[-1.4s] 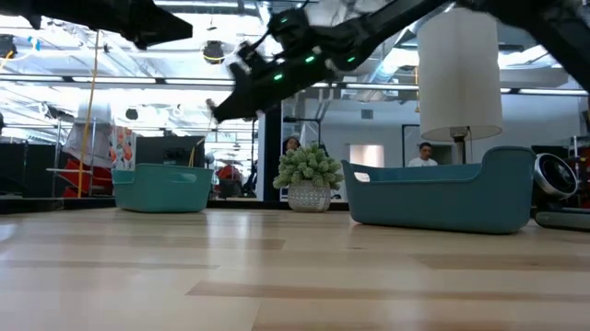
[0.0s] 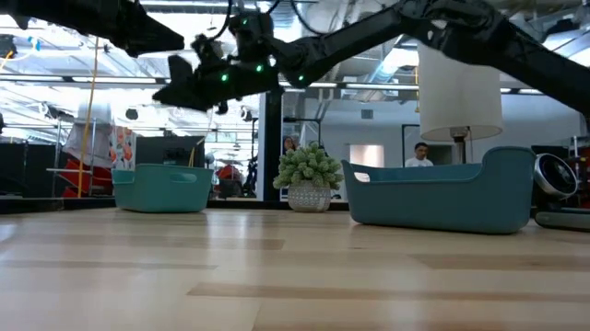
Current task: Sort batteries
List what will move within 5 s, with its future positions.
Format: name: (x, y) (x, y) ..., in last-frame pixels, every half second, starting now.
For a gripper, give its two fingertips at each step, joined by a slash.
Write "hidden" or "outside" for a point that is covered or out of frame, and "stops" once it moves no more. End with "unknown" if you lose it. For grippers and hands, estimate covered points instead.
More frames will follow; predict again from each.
robot's left gripper: (184, 47)/(184, 42) (176, 45)/(176, 40) (192, 67)/(191, 61) (189, 91)/(188, 86) (173, 90)/(171, 84) (160, 91)/(157, 86) (159, 92)/(156, 86) (163, 99)/(159, 93) stops
robot's right gripper: (155, 96)/(164, 100) (233, 79)/(234, 79) (346, 73)/(346, 73) (416, 82)/(416, 82) (436, 86)/(436, 86) (455, 81)/(455, 81) (465, 82)/(465, 82) (465, 82)/(465, 83) (463, 91)/(463, 91) stops

